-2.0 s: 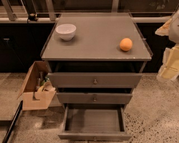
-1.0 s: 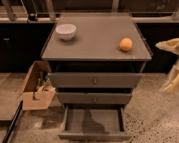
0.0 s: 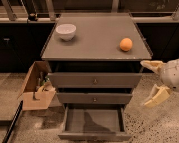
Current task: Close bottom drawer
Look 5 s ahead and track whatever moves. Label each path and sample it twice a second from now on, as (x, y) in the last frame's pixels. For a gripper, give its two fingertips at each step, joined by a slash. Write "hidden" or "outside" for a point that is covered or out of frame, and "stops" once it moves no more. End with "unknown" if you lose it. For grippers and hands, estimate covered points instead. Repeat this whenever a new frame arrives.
robot gripper: (141, 63)/(142, 105) (140, 64)/(142, 106) (140, 70)/(138, 111) (137, 79)/(133, 118) (131, 88)/(127, 124) (124, 94)/(121, 127) (116, 97)/(116, 128) (117, 100)/(114, 131) (118, 107)/(110, 139) (115, 112)/(110, 126) (113, 115)/(111, 121)

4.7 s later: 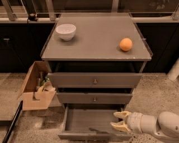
robot gripper: (114, 114)/(110, 123) (113, 116)/(112, 120) (113, 117)/(113, 119) (115, 119)/(114, 121) (119, 124)/(119, 125) (121, 127)/(121, 128) (121, 129)/(121, 131) (120, 131)/(120, 132) (119, 134)/(119, 135) (119, 135)/(119, 136) (118, 135)/(118, 137)

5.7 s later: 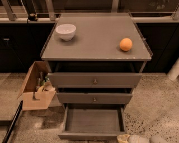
gray wooden drawer: (95, 122) (95, 122) (95, 121) (95, 119) (95, 116) (95, 114) (95, 112) (95, 110) (95, 108) stops
robot gripper: (117, 137)/(117, 138) (117, 138)/(117, 139) (117, 138)/(117, 139) (117, 136)/(117, 137) (117, 134)/(117, 135) (115, 130)/(115, 131) (114, 126)/(114, 127) (114, 123)/(114, 125) (113, 121)/(113, 122) stops

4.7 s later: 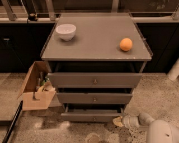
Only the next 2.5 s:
robot gripper: (113, 120)/(113, 121) (113, 119)/(112, 121) (112, 117)/(112, 118) (113, 115)/(113, 116) (113, 114)/(112, 118) (113, 114)/(111, 120)

